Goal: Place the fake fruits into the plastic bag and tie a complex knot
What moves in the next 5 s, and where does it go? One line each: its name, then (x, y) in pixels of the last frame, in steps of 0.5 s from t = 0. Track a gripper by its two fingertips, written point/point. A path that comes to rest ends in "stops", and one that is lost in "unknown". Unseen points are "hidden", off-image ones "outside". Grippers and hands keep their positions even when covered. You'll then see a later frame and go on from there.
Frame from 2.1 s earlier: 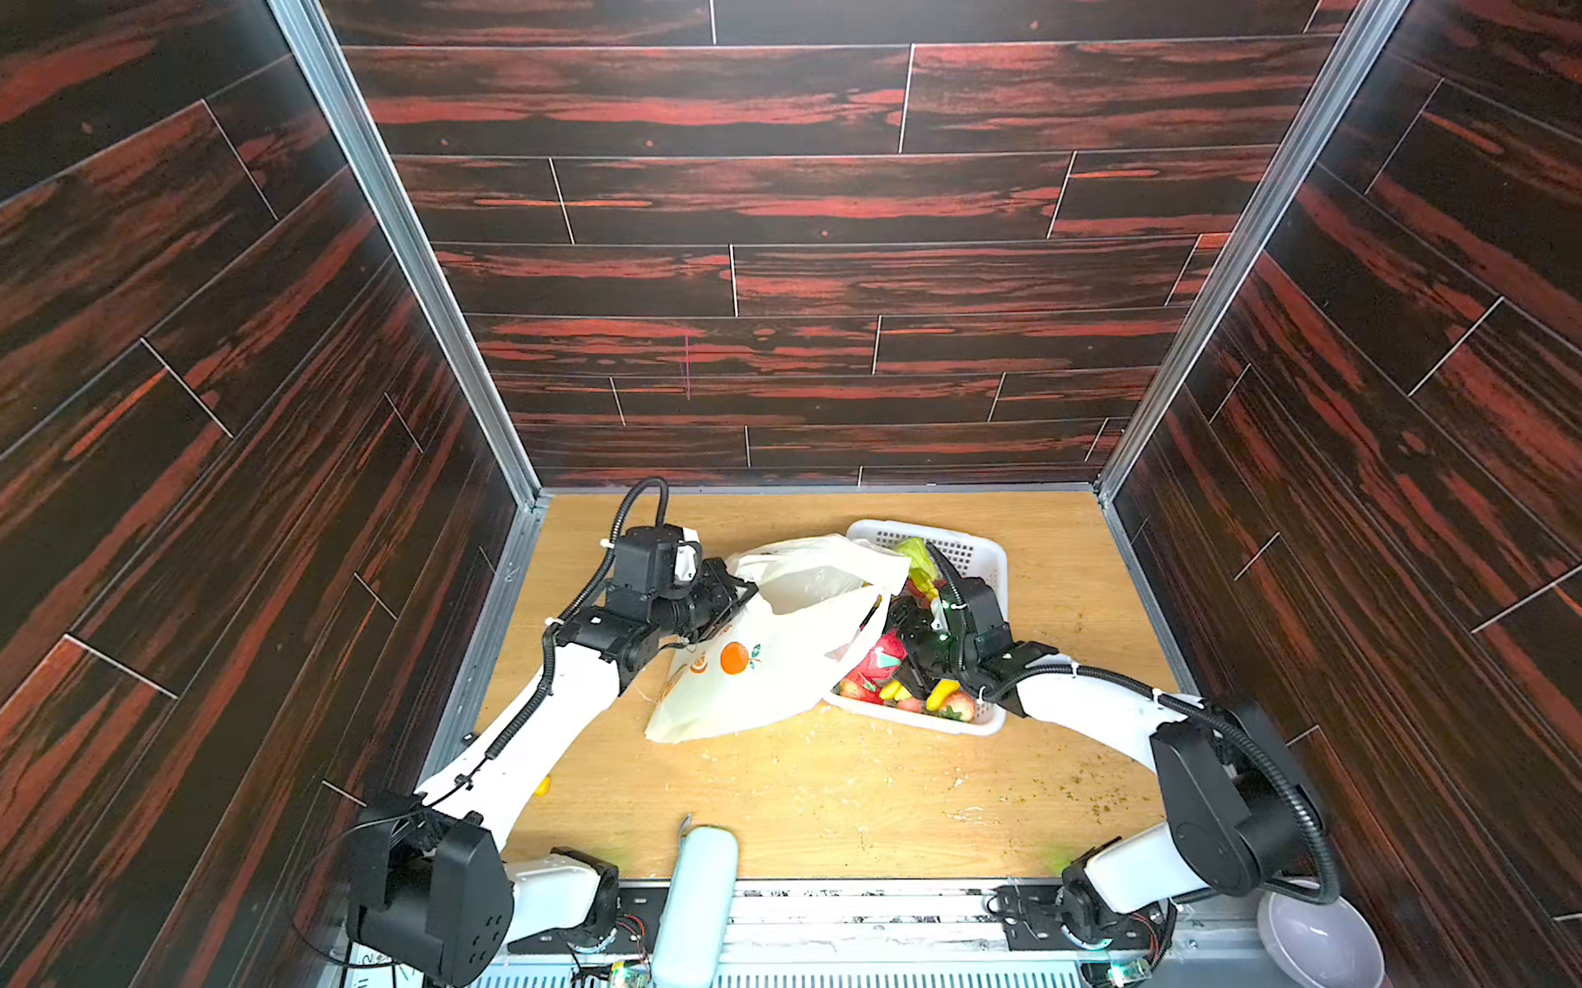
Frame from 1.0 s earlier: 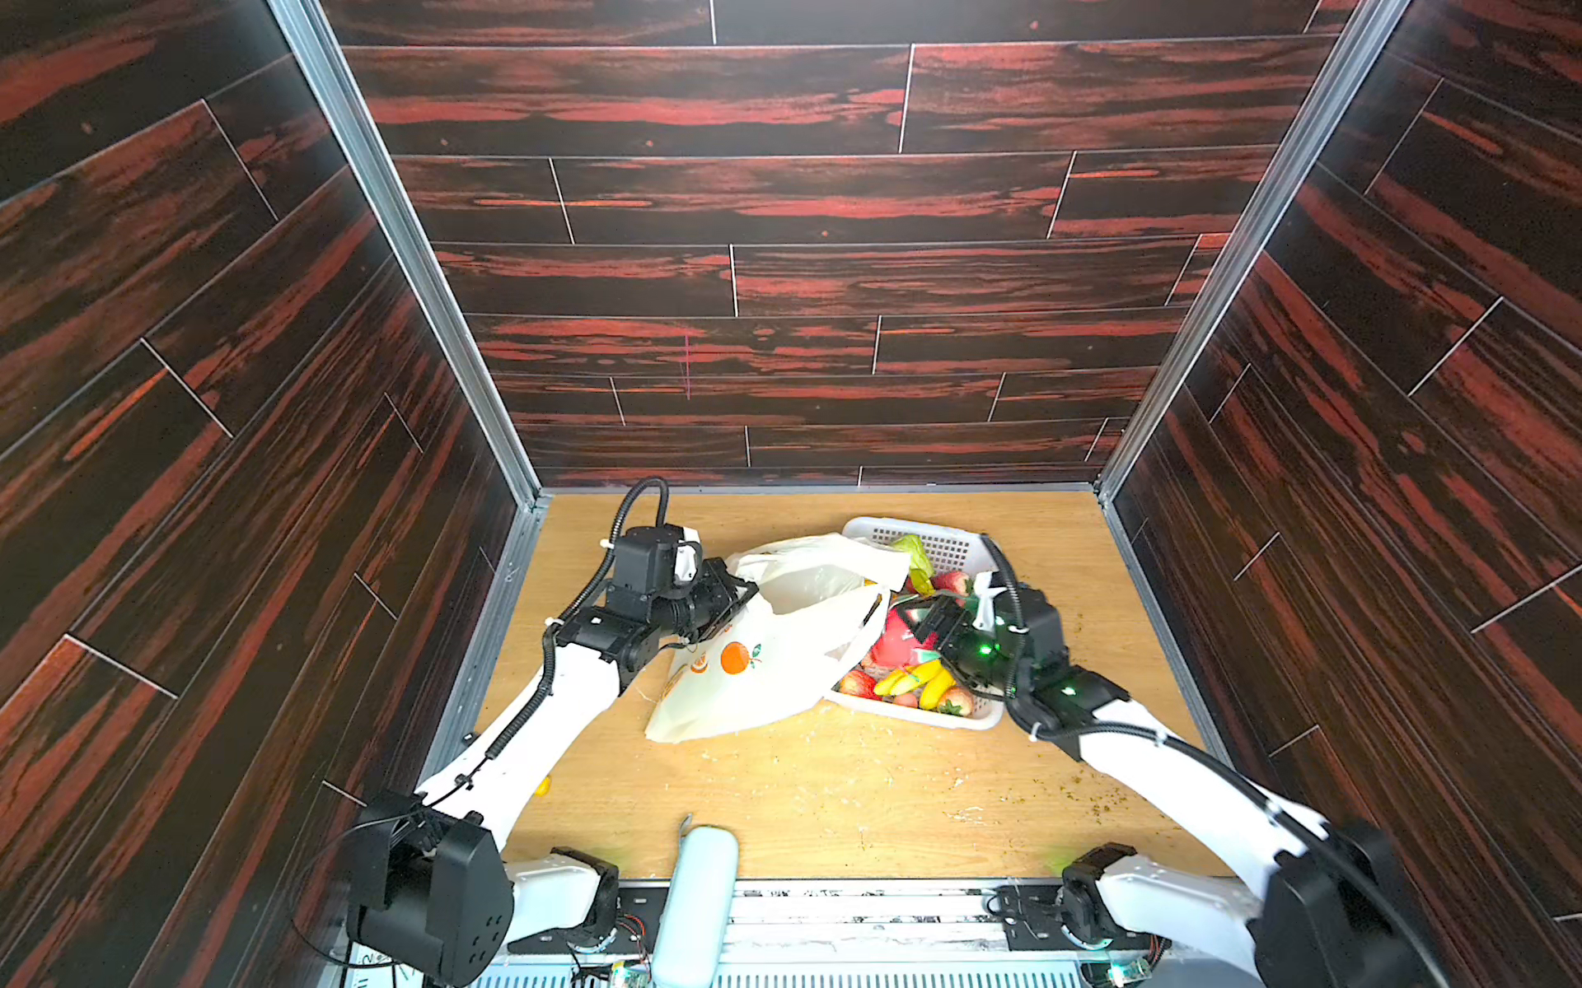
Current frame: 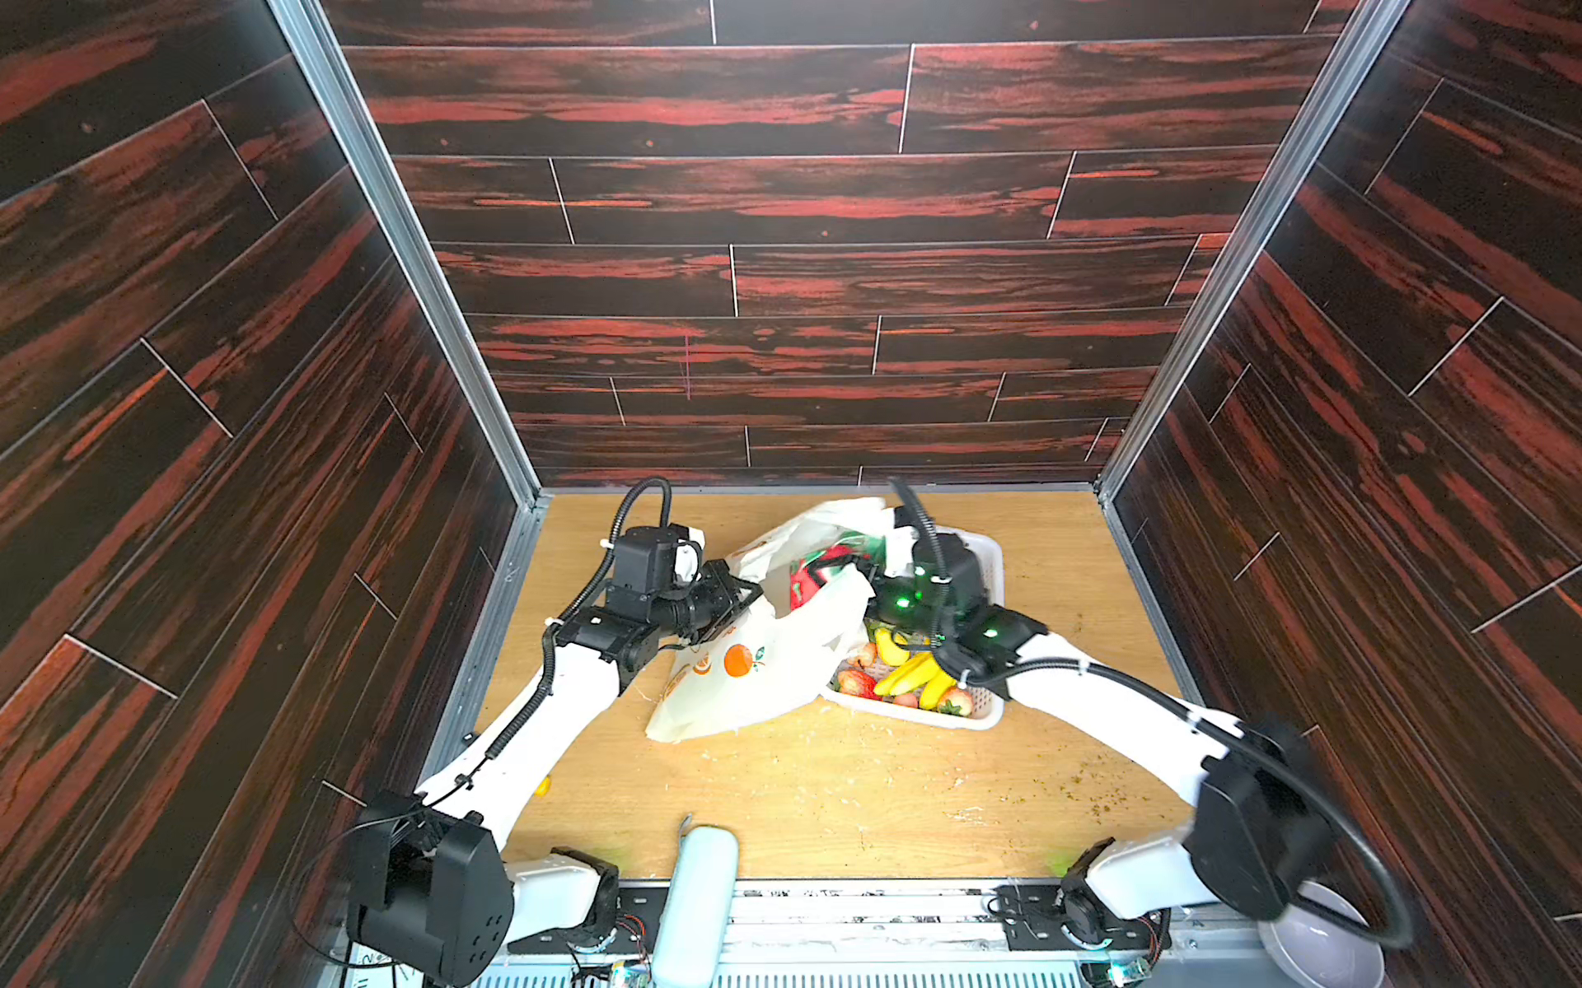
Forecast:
white plastic bag: (766, 627) (767, 629) (761, 641) (752, 648) (742, 651) (739, 652) (735, 652) (741, 627) (752, 616) (758, 608) (766, 608)
red dragon fruit: (818, 580) (786, 596) (758, 619) (756, 622) (759, 622) (757, 622) (749, 620) (728, 634) (742, 639) stops
robot's left gripper: (759, 591)/(760, 590) (760, 591)/(760, 590) (759, 590)/(759, 590) (758, 593)/(758, 593) (735, 590)/(735, 590) (726, 601)/(726, 600) (716, 598)/(716, 598) (705, 588)/(705, 587) (698, 581)/(708, 568) (654, 564)/(688, 554) (691, 611)/(732, 646)
robot's right gripper: (811, 567)/(848, 580) (782, 592)/(824, 589) (780, 594)/(825, 586) (785, 577)/(832, 566) (840, 591)/(888, 563) (795, 598)/(831, 561) (786, 574)/(787, 574) (799, 538)/(800, 537) (834, 542)/(834, 542) (843, 523)/(844, 523) (849, 525)/(850, 525)

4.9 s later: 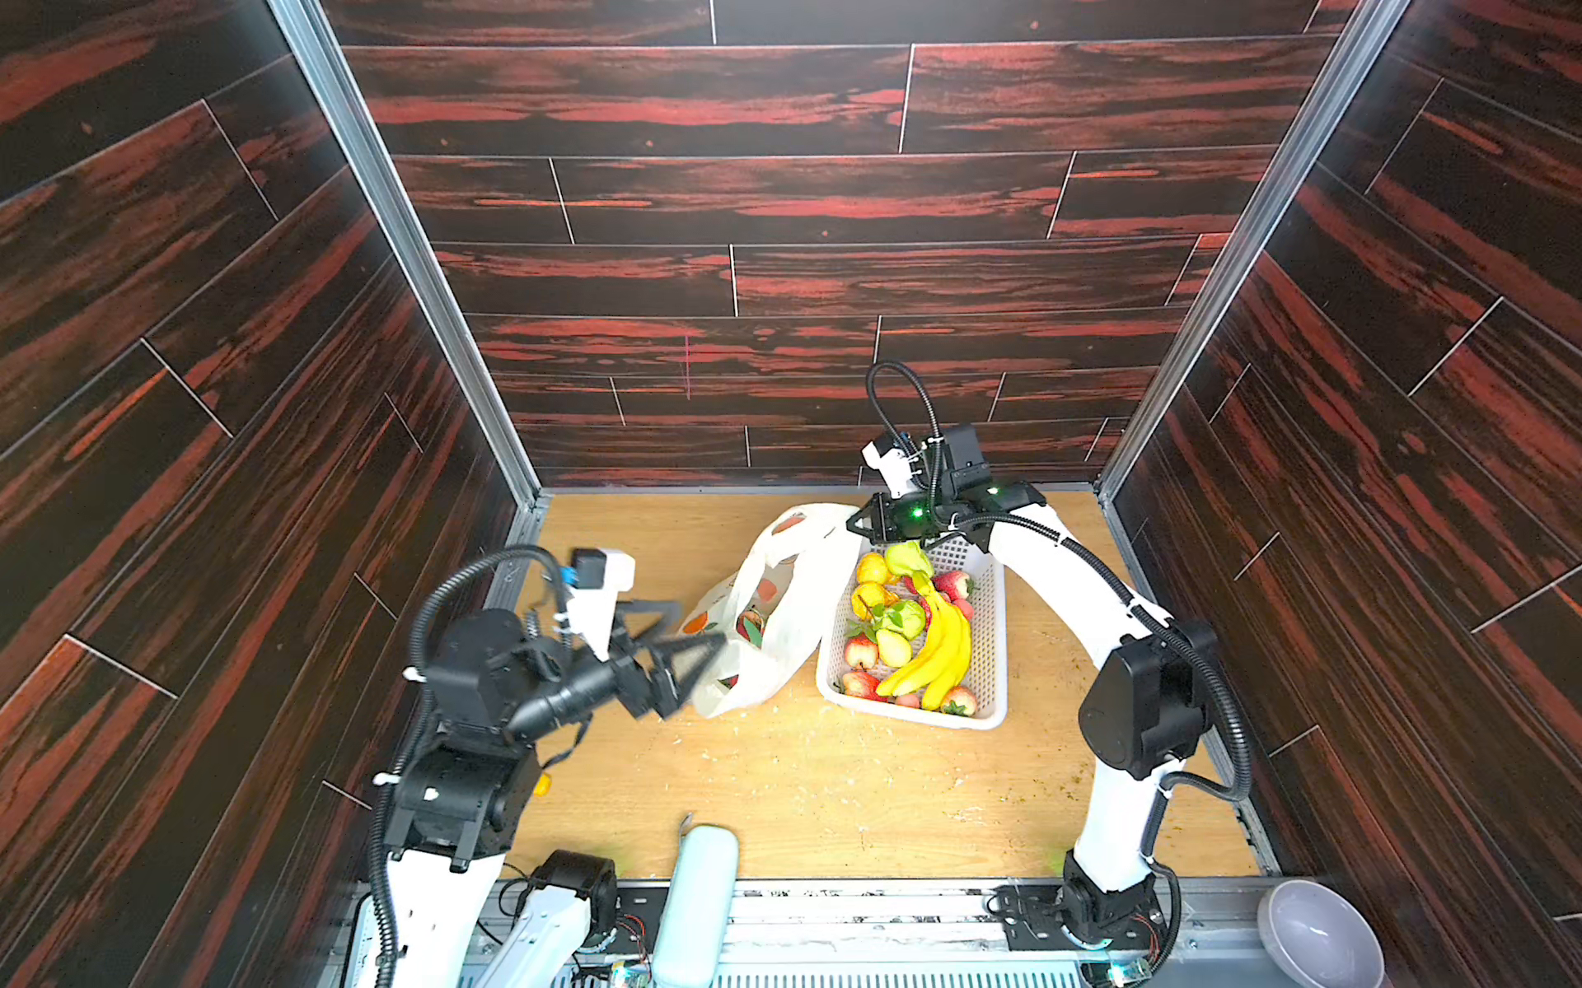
robot's left gripper: (682, 606)/(724, 637) (743, 622)/(781, 675) (770, 653)/(773, 657) (738, 621)/(738, 622) (741, 610)/(742, 610) (729, 605)/(729, 605) (708, 600)/(708, 600) (699, 592)/(700, 592) stops
robot's right gripper: (850, 525)/(850, 525) (848, 526)/(849, 526) (847, 526)/(848, 526) (880, 545)/(895, 547) (863, 551)/(884, 542) (772, 575)/(797, 556) (776, 572)/(801, 541) (789, 587)/(817, 550) (794, 553)/(827, 540) (777, 553)/(804, 555) (771, 531)/(790, 534)

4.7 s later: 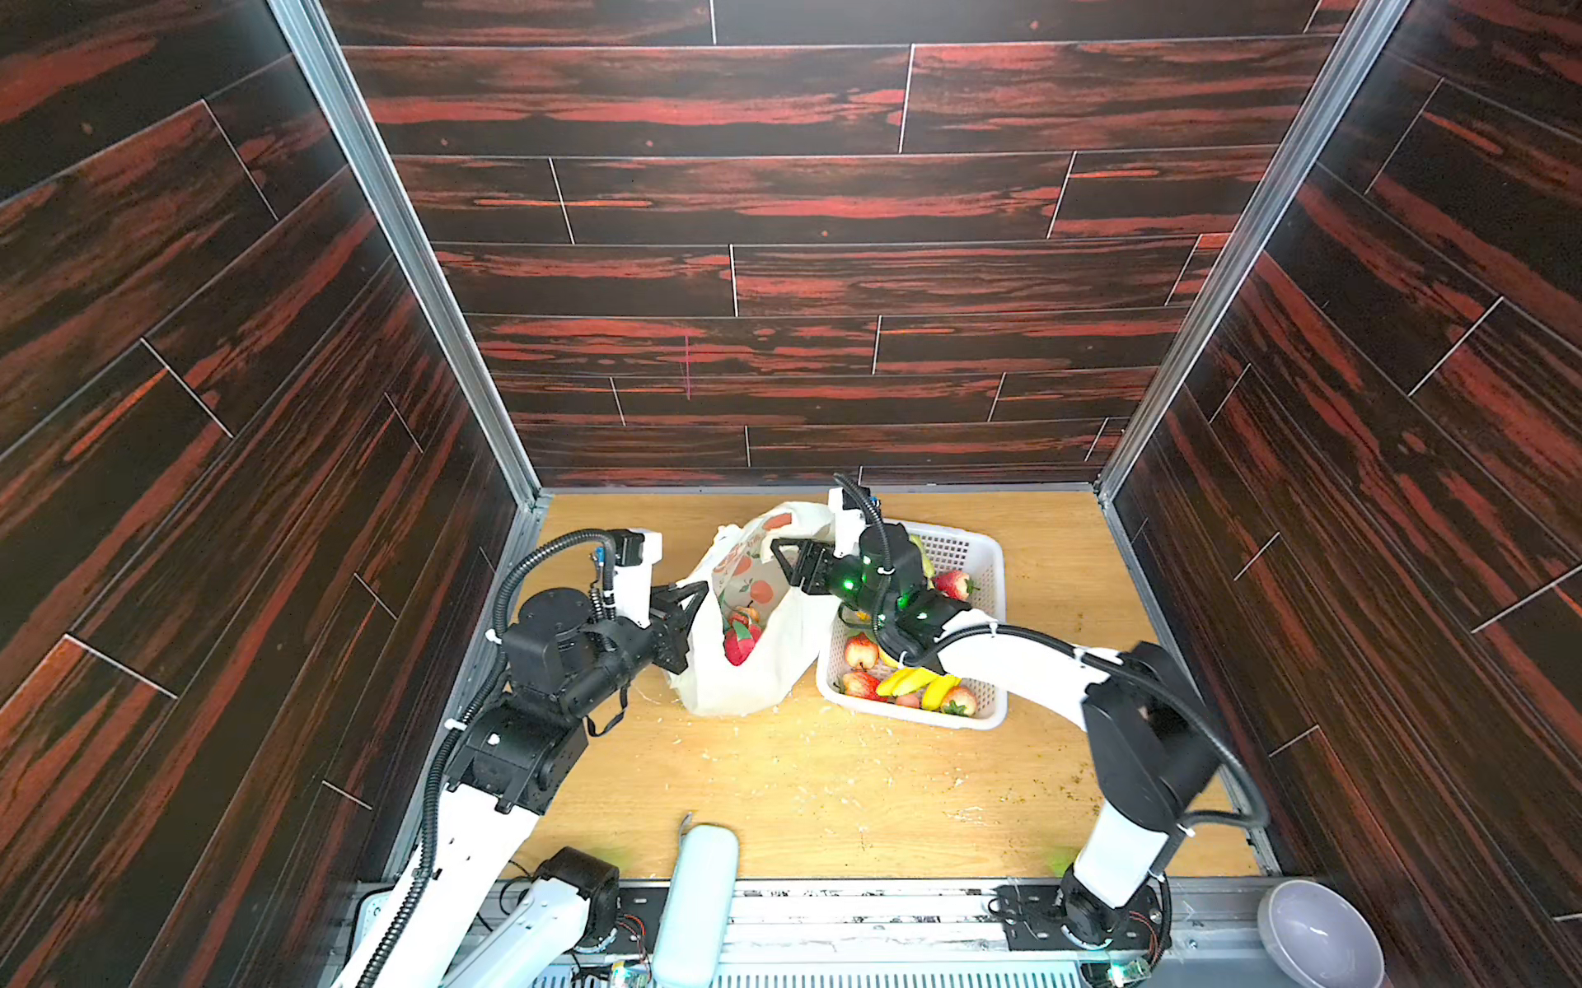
white plastic bag: (756, 615) (754, 615) (756, 617) (754, 603) (754, 600) (754, 600) (758, 595) (762, 589) (766, 583) (801, 578) (828, 603)
white basket of fake fruits: (915, 622) (915, 622) (915, 622) (915, 622) (915, 622) (915, 622) (915, 622) (915, 622) (915, 622) (920, 622) (972, 620)
robot's left gripper: (706, 586)/(706, 586) (704, 584)/(705, 585) (699, 578)/(699, 578) (704, 555)/(705, 555) (705, 550)/(705, 550) (704, 549)/(705, 549) (706, 549)/(706, 550) (670, 512)/(671, 512) (648, 489)/(648, 489) (706, 518)/(707, 518) (742, 522)/(743, 522)
robot's right gripper: (774, 543)/(800, 545) (776, 529)/(783, 529) (804, 508)/(805, 508) (810, 535)/(825, 536) (820, 557)/(847, 524) (788, 572)/(806, 531) (753, 559)/(761, 534) (782, 490)/(782, 489) (900, 428)/(900, 428) (960, 452)/(960, 452) (984, 462)/(987, 461)

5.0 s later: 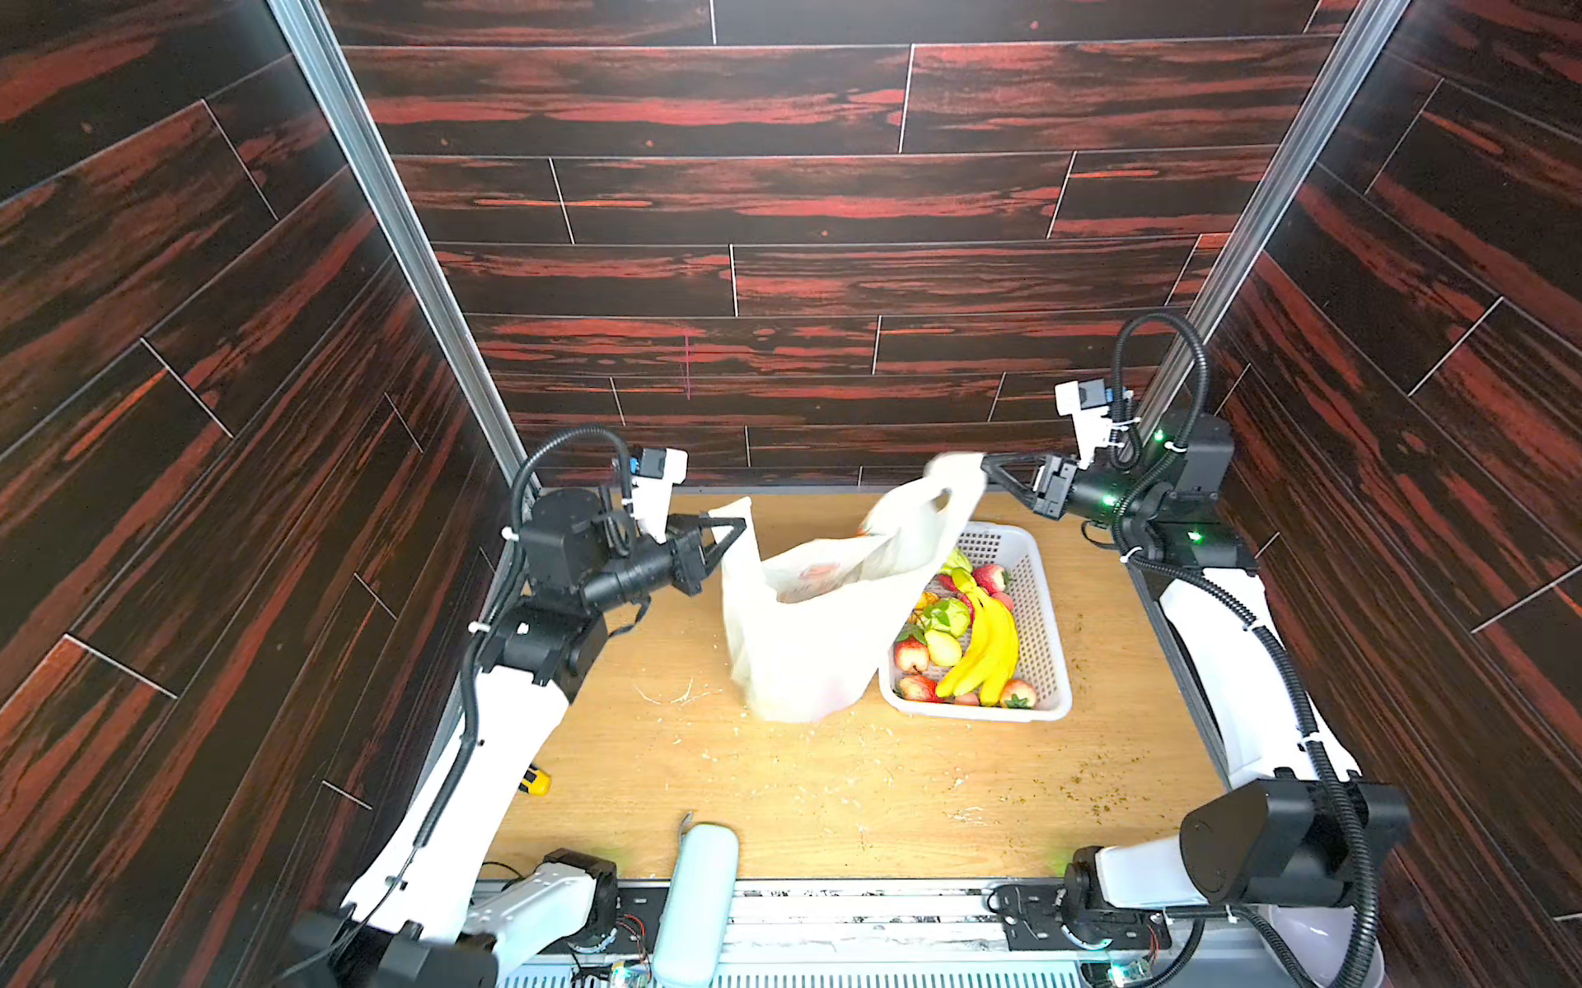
white plastic bag: (828, 603) (805, 638) (804, 650) (806, 652) (806, 651) (806, 648) (801, 658) (798, 664) (801, 661) (804, 653) (808, 648)
robot's left gripper: (742, 522)/(743, 522) (745, 521)/(745, 521) (750, 546)/(750, 546) (754, 551)/(755, 551) (747, 546)/(758, 562) (761, 571)/(765, 576) (766, 586)/(767, 586) (766, 597)/(769, 600) (766, 592)/(768, 594) (756, 567)/(766, 576) (757, 530)/(777, 556)
robot's right gripper: (984, 462)/(987, 461) (952, 480)/(967, 460) (782, 545)/(782, 504) (757, 555)/(755, 532) (755, 540)/(755, 538) (760, 520)/(760, 519) (774, 515)/(774, 514) (781, 501)/(783, 483) (773, 542)/(777, 510) (763, 516)/(763, 516) (763, 521)/(763, 520)

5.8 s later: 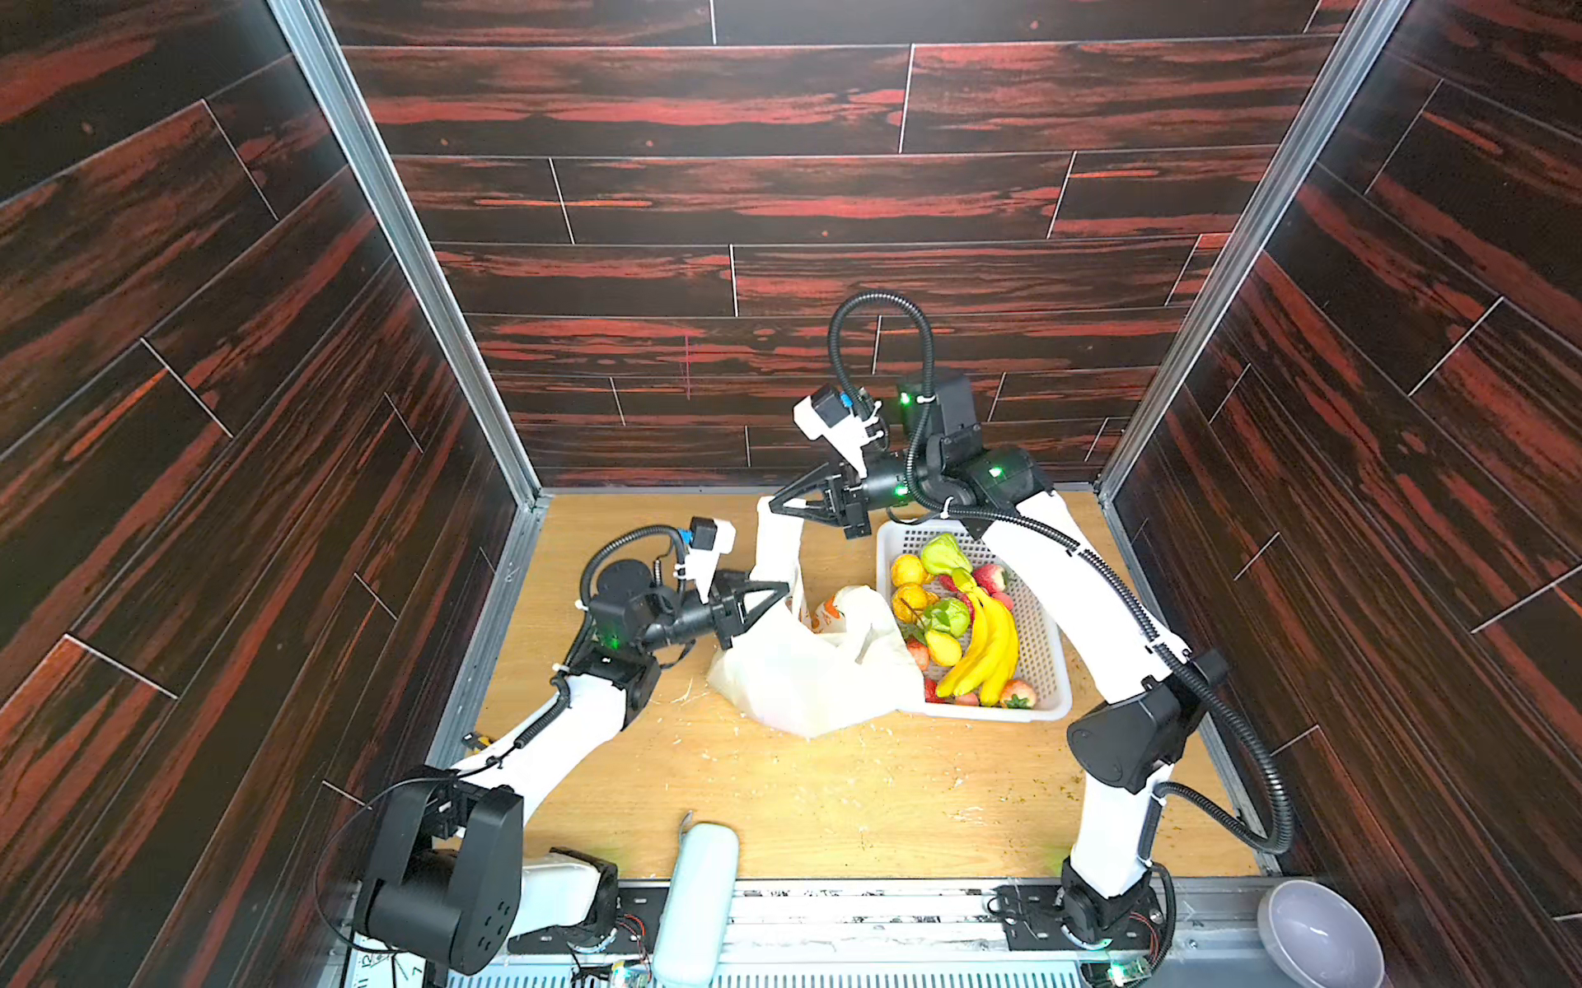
robot's left gripper: (784, 582)/(787, 586) (778, 587)/(779, 587) (777, 585)/(778, 586) (778, 586)/(778, 587) (776, 586)/(776, 586) (716, 563)/(739, 573) (751, 578)/(773, 603) (792, 578)/(809, 593) (793, 581)/(793, 581) (785, 598)/(785, 598) (782, 588)/(782, 588)
robot's right gripper: (773, 504)/(773, 503) (813, 487)/(820, 464) (881, 616)/(886, 559) (834, 670)/(832, 617) (816, 645)/(816, 644) (821, 580)/(821, 579) (818, 573)/(818, 572) (818, 575)/(818, 575) (842, 583)/(847, 558) (857, 607)/(856, 541) (803, 626)/(792, 559)

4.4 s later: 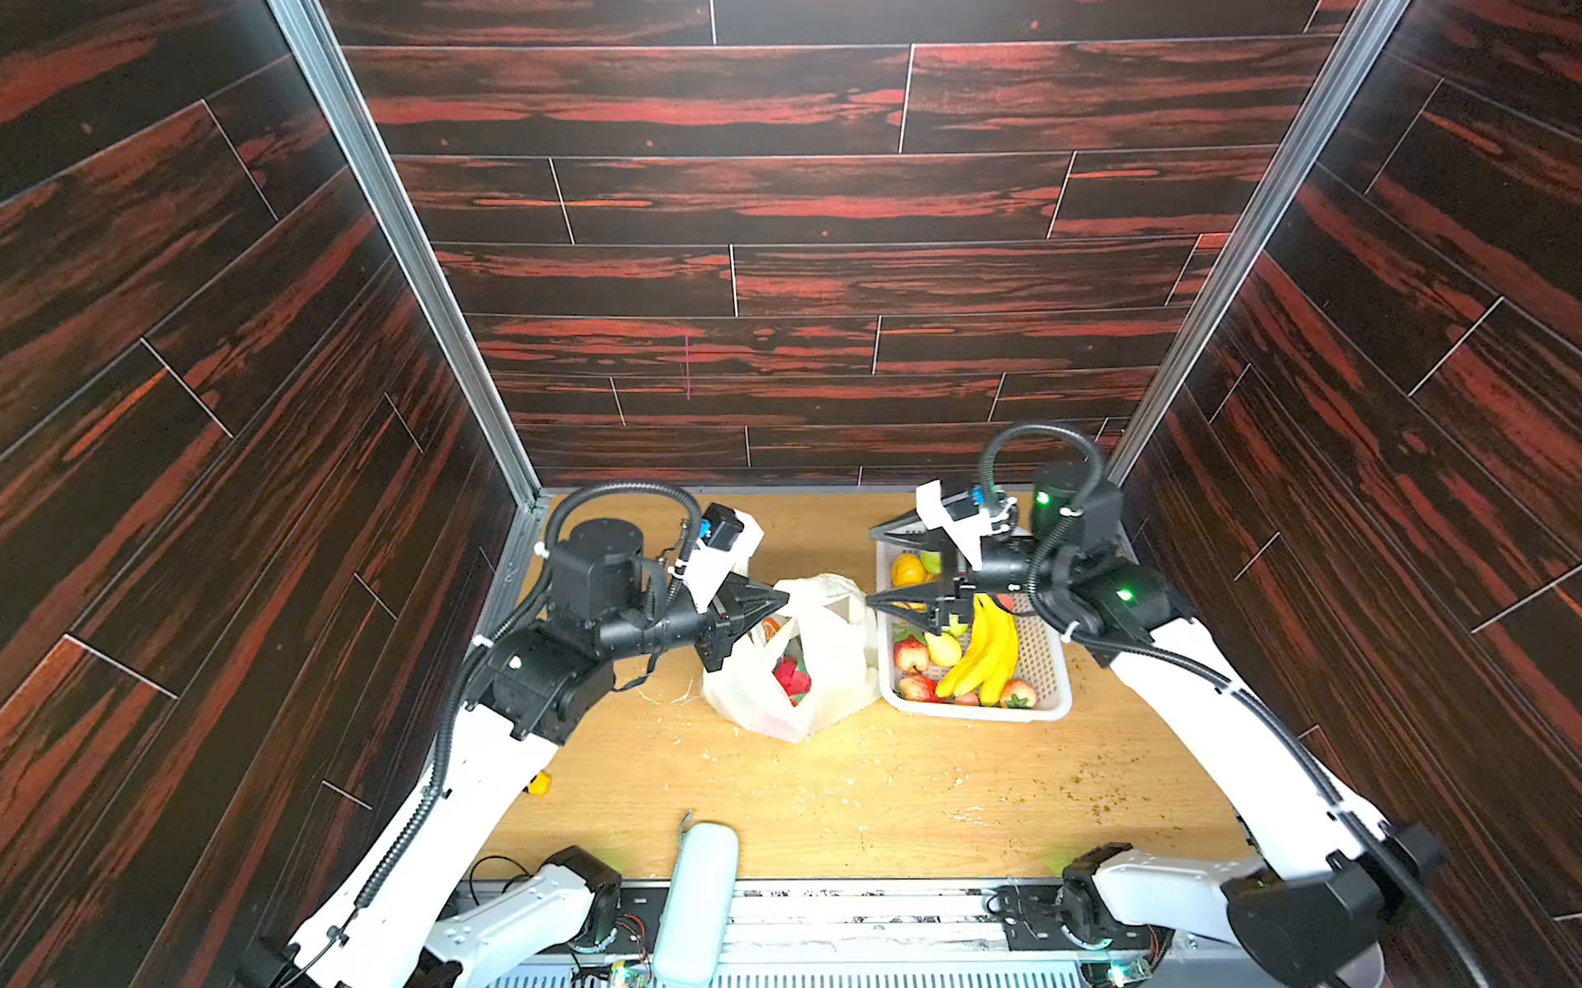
robot's left gripper: (786, 596)/(787, 597) (783, 592)/(783, 593) (776, 575)/(776, 575) (773, 565)/(773, 565) (749, 541)/(770, 564) (780, 548)/(806, 574) (815, 546)/(816, 546) (816, 545)/(816, 545) (813, 541)/(814, 541) (731, 520)/(758, 541) (703, 588)/(739, 608)
robot's right gripper: (867, 599)/(869, 537) (812, 626)/(802, 558) (790, 616)/(783, 587) (786, 632)/(785, 621) (804, 610)/(804, 609) (806, 617)/(805, 616) (813, 627)/(812, 608) (799, 612)/(797, 569) (794, 616)/(795, 607) (817, 604)/(817, 603) (819, 609)/(819, 608)

